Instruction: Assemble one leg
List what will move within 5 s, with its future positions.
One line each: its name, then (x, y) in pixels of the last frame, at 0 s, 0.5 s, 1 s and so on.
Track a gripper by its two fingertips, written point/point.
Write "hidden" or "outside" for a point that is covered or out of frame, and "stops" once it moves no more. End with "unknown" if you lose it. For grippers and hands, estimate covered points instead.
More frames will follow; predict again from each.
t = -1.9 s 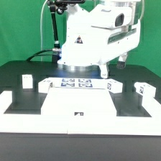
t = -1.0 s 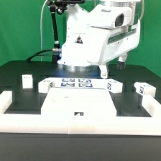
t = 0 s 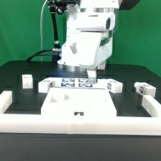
white square tabletop: (79, 104) (79, 104) (79, 104) (79, 104) (78, 104) (80, 105) (82, 105) (90, 106) (106, 106) (117, 107) (117, 107)
gripper: (93, 83)/(99, 77) (90, 88)/(91, 81) (88, 90)/(89, 83) (81, 100)/(83, 91) (82, 99)/(83, 94) (82, 97)/(83, 96) (82, 97)/(83, 96) (88, 97)/(88, 96) (103, 98)/(102, 97) (116, 99)/(116, 99) (117, 102)/(114, 97)

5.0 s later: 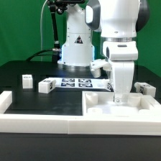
gripper: (117, 102)/(114, 97) (117, 103)/(114, 95) (122, 94)/(120, 87) (125, 90)/(127, 84) (125, 90)/(138, 85) (139, 87)/(159, 84) (140, 87)/(159, 83) (143, 85)/outside (140, 87)/(159, 85) (135, 90)/(154, 88) (135, 93)/(154, 90)

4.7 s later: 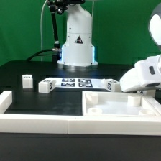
white table leg with tags: (145, 89) (144, 89) (143, 89) (141, 74) (142, 73) (142, 68) (145, 68) (150, 65) (154, 68) (156, 72) (160, 80)
gripper: (135, 92)/(153, 90) (140, 92)/(149, 91) (140, 92)/(149, 91) (138, 77)/(147, 76) (141, 77)/(150, 75) (139, 66)/(149, 65) (141, 66)/(151, 65) (148, 60)/(160, 59) (149, 61)/(160, 60) (149, 61)/outside (148, 78)/(160, 77)

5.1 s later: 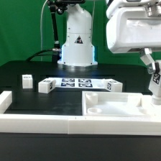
white table leg with tags: (160, 82) (157, 85) (154, 89) (150, 92) (151, 94) (152, 96) stops
gripper: (154, 73)/outside (153, 76)/outside (149, 81)/outside (145, 84)/(158, 83) (146, 89)/(158, 88) (147, 89)/outside (141, 89)/outside (142, 83)/outside (143, 82)/outside (138, 82)/outside (140, 84)/outside

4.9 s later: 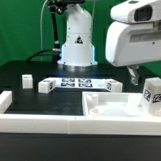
white table leg with tags: (152, 97) (152, 97) (152, 97) (152, 97) (152, 96) (150, 96) stops
gripper: (140, 83)/outside (140, 87)/outside (148, 85)/(160, 83) (147, 85)/(160, 83) (146, 84)/(160, 85) (147, 82)/(160, 85) (142, 82)/outside (134, 83)/outside (135, 86)/outside (138, 86)/outside (144, 85)/(157, 84)

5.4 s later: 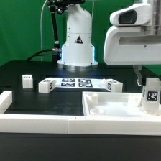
gripper: (145, 85)/(160, 85) (145, 85)/(159, 86) (147, 84)/(159, 87) (142, 83)/outside (139, 83)/outside (141, 85)/outside (143, 87)/outside (149, 86)/outside (148, 86)/outside (146, 86)/(160, 86) (146, 85)/(159, 87)

